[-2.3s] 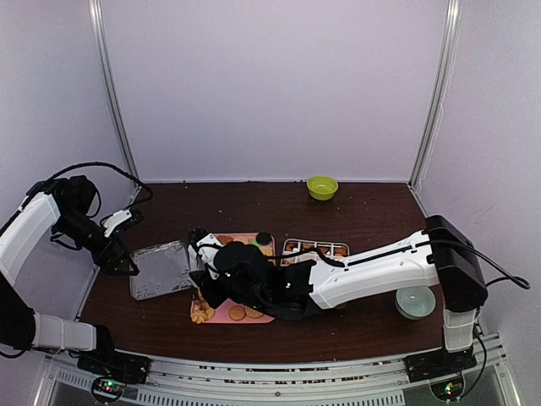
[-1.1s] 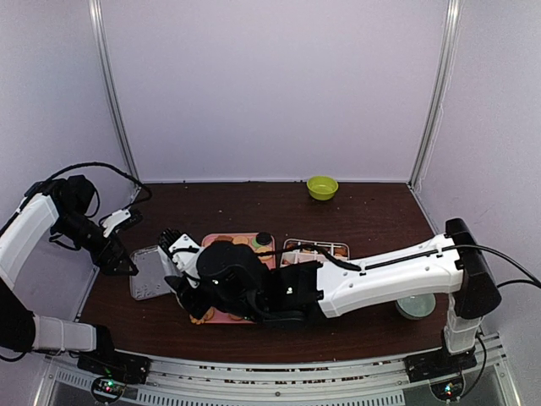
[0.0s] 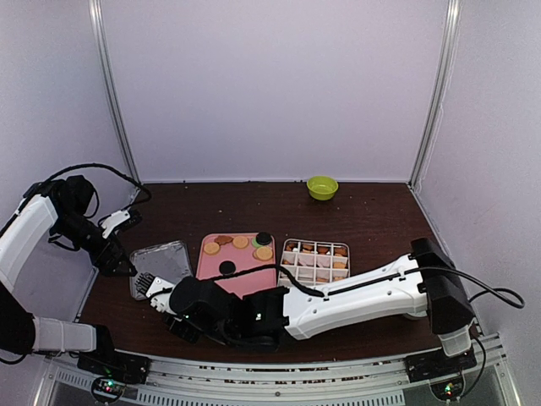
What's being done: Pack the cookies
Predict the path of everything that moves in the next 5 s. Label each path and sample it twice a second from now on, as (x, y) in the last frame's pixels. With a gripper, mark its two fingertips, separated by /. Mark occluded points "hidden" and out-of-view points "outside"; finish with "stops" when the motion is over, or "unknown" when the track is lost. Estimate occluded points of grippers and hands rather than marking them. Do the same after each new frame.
white-handled tongs: hidden hidden hidden hidden (227, 254) (296, 239) (302, 249) (303, 248) (301, 248) (292, 244) (285, 241)
orange flower-shaped cookie: hidden hidden hidden hidden hidden (299, 273) (303, 282) (303, 283) stops
robot's right gripper: (163, 309)/(171, 295) (163, 308)/(170, 294) (163, 304)/(169, 294) (176, 267)/(184, 257) (212, 250)/(221, 242) (292, 239)/(302, 233) (298, 248)/(308, 242) (299, 246)/(310, 240) (300, 246)/(314, 240) (307, 243)/(320, 236) (280, 241)/(292, 234)

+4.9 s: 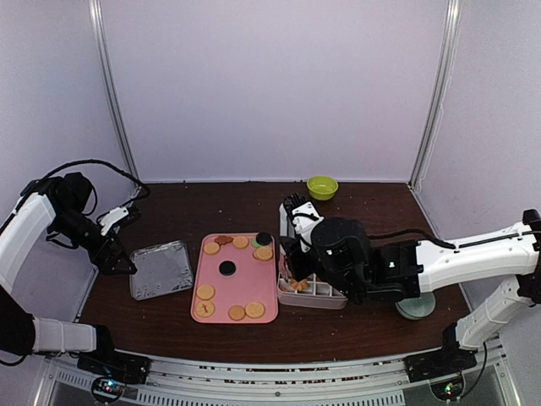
white-handled tongs: (284, 241) (292, 239) (300, 237) (303, 236) (282, 238) (261, 240) (239, 242) (220, 246) (225, 277) (228, 278) (231, 278)
robot's right gripper: (281, 239)/(293, 233) (288, 246)/(299, 240) (302, 247)/(313, 242) (299, 230)/(311, 225) (289, 237)/(299, 232) (299, 242)/(308, 238) (297, 237)/(307, 232) (214, 244)/(225, 237) (220, 279)/(232, 270) (219, 284)/(232, 275) (224, 276)/(232, 270)

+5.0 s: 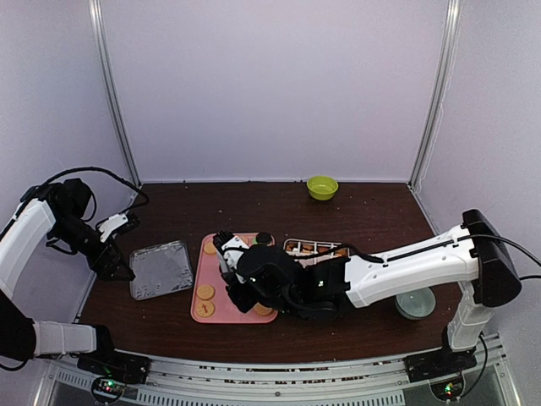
white-handled tongs: (231, 278) (231, 275) (232, 271) (238, 270) (245, 270) (252, 269) (255, 269) (254, 274) (254, 271) (273, 259) (327, 236)
round tan cookie: hidden hidden (247, 304) (251, 304) (255, 304) (255, 305) (256, 305) (254, 307) (252, 309) (266, 292) (311, 265)
robot's right gripper: (224, 276)/(232, 270) (225, 262)/(237, 253) (227, 263)/(241, 253) (236, 263)/(246, 257) (243, 266)/(253, 258) (250, 268)/(262, 259) (252, 266)/(263, 258) (251, 273)/(262, 264) (250, 271)/(258, 265) (263, 247)/(271, 241) (342, 228)/(350, 224)

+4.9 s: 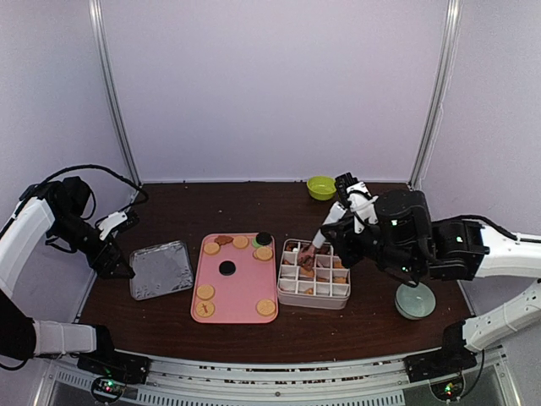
white-handled tongs: (323, 235) (337, 240) (344, 244) (337, 244) (336, 248) (335, 248) (334, 247) (333, 246) (333, 248) (333, 245) (285, 213)
round tan cookie: (307, 263) (322, 272) (330, 279) (325, 280) (323, 285) (323, 286) (322, 284) (322, 283) (323, 289) stops
robot's right gripper: (322, 229)/(330, 225) (351, 235)/(359, 231) (345, 239)/(352, 235) (338, 240)/(345, 236) (336, 244)/(343, 240) (334, 247)/(342, 244) (334, 244)/(341, 240) (333, 240)/(341, 236) (333, 245)/(342, 240) (333, 243)/(342, 238) (279, 205)/(289, 200)

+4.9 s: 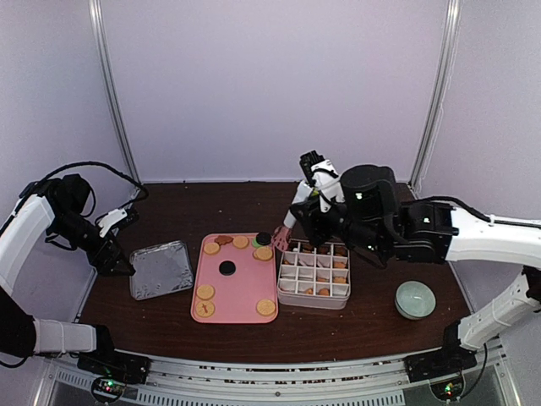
white-handled tongs: (292, 215) (238, 199) (238, 207) (239, 223) (241, 236) (240, 232) (239, 228) (240, 234) (241, 238) (241, 231) (241, 223)
round golden cookie: (240, 242) (240, 242) (240, 242) (241, 252) (243, 262) (245, 263) stops
robot's right gripper: (291, 208)/(301, 203) (234, 188)/(243, 183) (231, 199)/(238, 195) (226, 219)/(232, 215) (241, 239)/(247, 234) (240, 236)/(248, 231) (237, 225)/(248, 219) (239, 232)/(250, 226) (237, 229)/(249, 223) (234, 225)/(246, 219) (236, 214)/(248, 208)

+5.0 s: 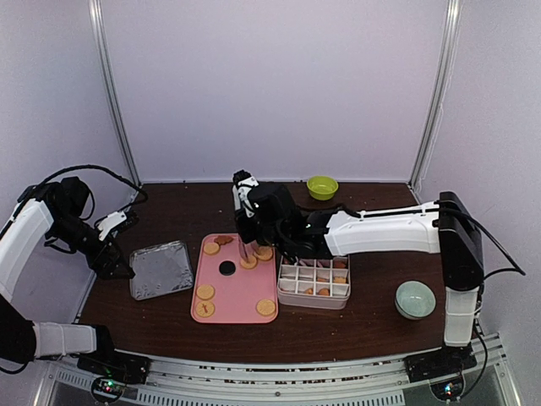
white-handled tongs: (241, 223) (239, 226) (237, 229) (244, 236) (249, 241) (248, 239) (247, 237) stops
black sandwich cookie: (227, 268) (227, 268) (227, 268) (227, 268) (227, 268) (227, 268) (226, 270) (225, 278) (225, 295) (227, 313) (227, 313)
robot's left gripper: (122, 255)/(133, 275) (122, 256)/(133, 275) (122, 256)/(133, 275) (122, 256)/(133, 275) (140, 246)/(145, 261) (210, 217)/(210, 229) (242, 221)/(239, 230) (245, 235)/(242, 240) (244, 244)/(244, 244) (243, 234)/(243, 234) (243, 238)/(243, 239)
robot's right gripper: (236, 214)/(248, 208) (232, 217)/(245, 212) (248, 236)/(259, 231) (250, 239)/(260, 233) (251, 239)/(258, 235) (250, 232)/(257, 228) (249, 232)/(255, 228) (247, 230)/(253, 227) (248, 229)/(259, 223) (261, 221)/(274, 216) (245, 218)/(255, 210)

